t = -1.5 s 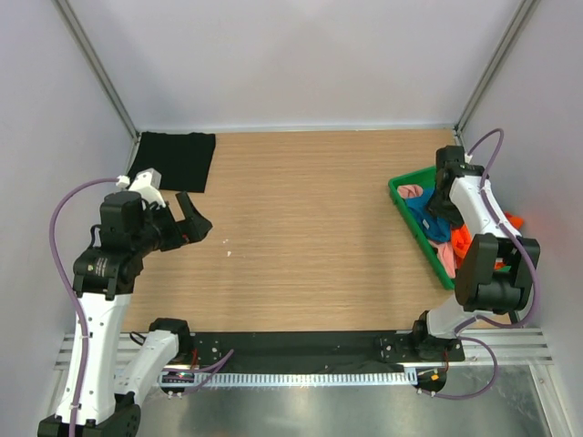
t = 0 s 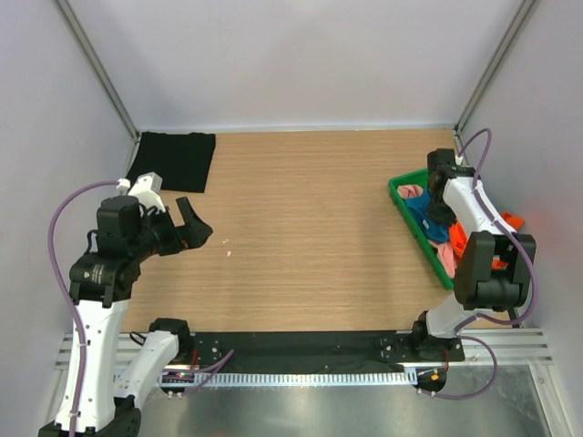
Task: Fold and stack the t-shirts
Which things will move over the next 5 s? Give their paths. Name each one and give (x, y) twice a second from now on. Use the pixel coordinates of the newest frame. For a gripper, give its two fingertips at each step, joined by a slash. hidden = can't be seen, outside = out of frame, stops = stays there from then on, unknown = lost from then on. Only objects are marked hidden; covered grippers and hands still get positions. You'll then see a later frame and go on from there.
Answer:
blue t-shirt: (435, 211) (443, 172) (444, 99) (313, 146) (263, 192) (250, 225) (250, 225) (250, 225) (250, 225) (242, 237) (226, 254)
robot's left gripper: (179, 234)/(211, 228) (178, 227)/(210, 222) (166, 221)/(199, 215) (156, 228)/(187, 219) (187, 244)/(208, 231) (216, 237)/(224, 232) (219, 238)/(224, 235) (218, 247)/(223, 244) (223, 243)/(223, 243) (215, 199)/(215, 199) (187, 217)/(187, 217)
robot's right gripper: (441, 225)/(446, 227) (472, 151)/(472, 151) (479, 6)/(479, 6) (327, 52)/(327, 52) (370, 208)/(386, 218) (324, 229)/(339, 231) (327, 225)/(341, 226) (330, 232)/(344, 233) (331, 236)/(343, 237) (327, 235)/(340, 237) (290, 260)/(310, 255)

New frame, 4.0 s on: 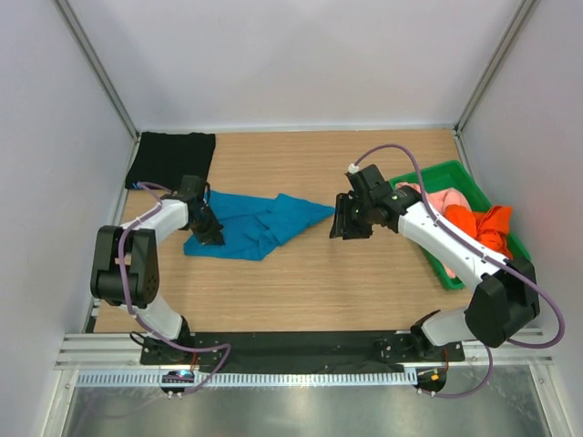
blue t-shirt: (250, 225) (242, 238) (225, 255) (203, 269) (195, 259) (175, 265) (244, 245) (270, 240) (205, 265) (197, 275) (200, 279)
robot's left gripper: (223, 242)/(223, 242) (214, 196)/(214, 196) (188, 219)/(188, 219) (188, 206)/(188, 206) (158, 188)/(158, 188) (69, 168)/(69, 168) (188, 142)/(188, 142) (137, 168)/(138, 168) (170, 168)/(170, 168) (167, 179)/(167, 179) (159, 192)/(159, 192)
robot's right gripper: (331, 236)/(342, 237) (326, 235)/(340, 237) (285, 266)/(305, 259) (235, 310)/(259, 289) (245, 264)/(252, 259) (186, 296)/(186, 296) (321, 243)/(321, 243) (355, 266)/(357, 265) (327, 292)/(354, 281) (244, 299)/(262, 288) (223, 302)/(237, 292)

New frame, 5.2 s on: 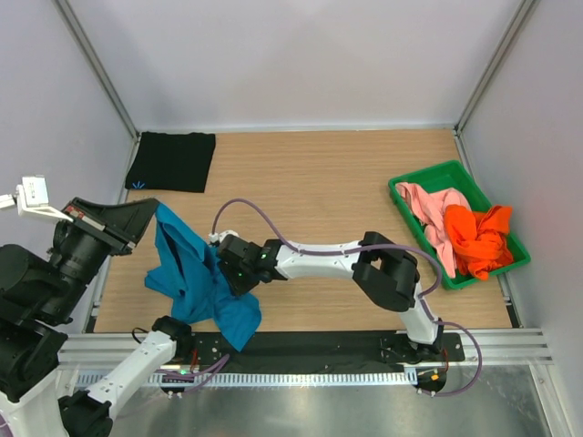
blue t-shirt: (200, 280) (203, 279) (199, 271) (238, 236) (277, 174) (243, 214) (249, 261) (291, 230) stops
robot's left gripper: (158, 195)/(158, 195) (112, 200)/(112, 200) (88, 176)/(88, 176) (177, 103)/(178, 103) (198, 47)/(198, 47) (56, 69)/(56, 69) (201, 70)/(201, 70) (235, 117)/(235, 117) (219, 136)/(232, 131) (246, 265)/(252, 265) (247, 323)/(254, 323)
robot's right gripper: (233, 291)/(238, 288) (272, 275)/(272, 275) (345, 266)/(345, 266) (387, 238)/(387, 238) (387, 206)/(387, 206) (421, 206)/(421, 206) (388, 231)/(388, 231) (375, 218)/(375, 218) (362, 204)/(381, 204) (371, 221)/(404, 220) (361, 236)/(393, 236)

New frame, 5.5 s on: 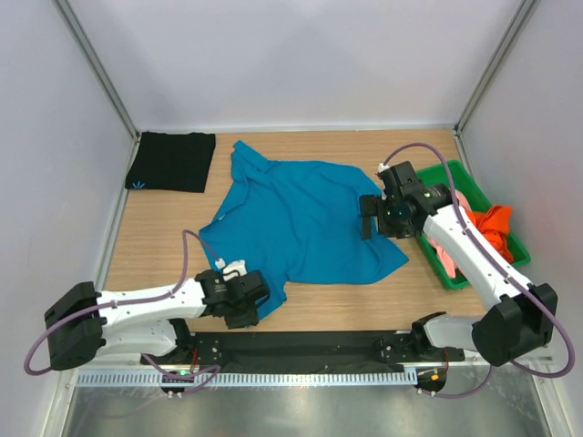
blue t-shirt: (293, 229) (293, 229) (294, 228) (294, 223) (290, 226) (290, 226) (290, 226) (289, 225) (265, 203) (227, 189) (243, 205)
robot's left gripper: (246, 324)/(254, 322) (246, 323)/(253, 321) (240, 314)/(240, 314) (208, 275)/(208, 275) (191, 270)/(191, 270) (190, 269)/(191, 269) (191, 267)/(191, 266) (190, 264)/(190, 264) (168, 176)/(168, 176) (68, 100)/(68, 100) (105, 66)/(105, 66)
robot's right gripper: (364, 237)/(396, 236) (366, 241)/(398, 240) (363, 249)/(392, 249) (370, 271)/(387, 274) (382, 281)/(394, 285) (377, 286)/(389, 292) (378, 277)/(387, 282) (381, 273)/(381, 273) (395, 171)/(395, 171) (425, 137)/(425, 137) (426, 114)/(426, 114)

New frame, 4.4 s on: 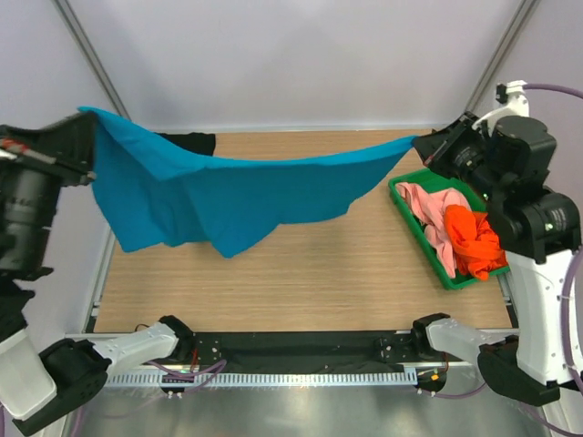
blue t-shirt: (223, 185) (241, 207) (247, 197) (231, 211) (312, 255) (314, 241) (298, 203) (235, 161) (229, 218) (265, 245) (297, 237)
robot's left gripper: (97, 107)/(97, 107) (91, 62)/(91, 62) (29, 110)/(29, 110) (76, 60)/(76, 60) (254, 132)/(255, 132) (254, 132)/(254, 132) (230, 94)/(230, 94) (106, 59)/(106, 59) (28, 87)/(29, 87) (226, 124)/(226, 124) (241, 133)/(241, 133)
robot's right gripper: (417, 140)/(417, 140) (429, 111)/(429, 111) (456, 140)/(456, 140) (457, 141)/(457, 141) (383, 173)/(383, 173) (379, 167)/(379, 167) (381, 148)/(381, 148) (413, 133)/(413, 133) (422, 176)/(422, 176) (390, 186)/(390, 186) (382, 181)/(382, 181)

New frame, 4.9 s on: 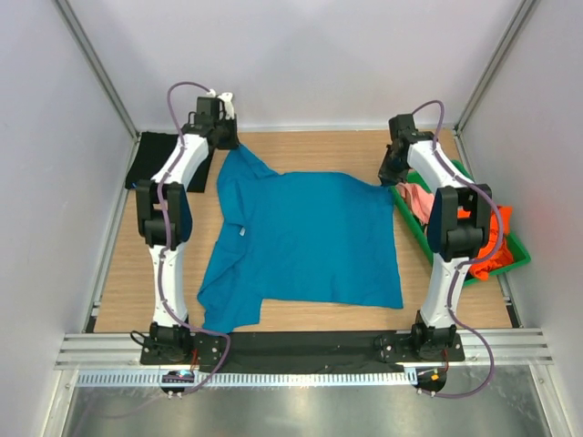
blue t-shirt: (297, 239) (296, 230) (254, 173) (214, 163) (220, 192) (244, 178) (218, 187) (232, 236) (272, 258) (276, 253) (279, 249)
robot's left gripper: (240, 145)/(240, 145) (241, 129)/(241, 129) (161, 42)/(162, 42) (49, 47)/(49, 47) (52, 29)/(52, 29) (68, 37)/(68, 37) outside (156, 83)/(156, 83) (234, 154)/(234, 154) (235, 135)/(235, 135) (237, 151)/(237, 151)
robot's right gripper: (384, 185)/(384, 185) (386, 178)/(386, 178) (377, 140)/(377, 140) (418, 143)/(418, 143) (397, 155)/(397, 155) (402, 156)/(402, 156) (435, 181)/(435, 181) (400, 196)/(400, 196) (395, 209)/(395, 209) (390, 192)/(390, 192) (397, 191)/(397, 191)

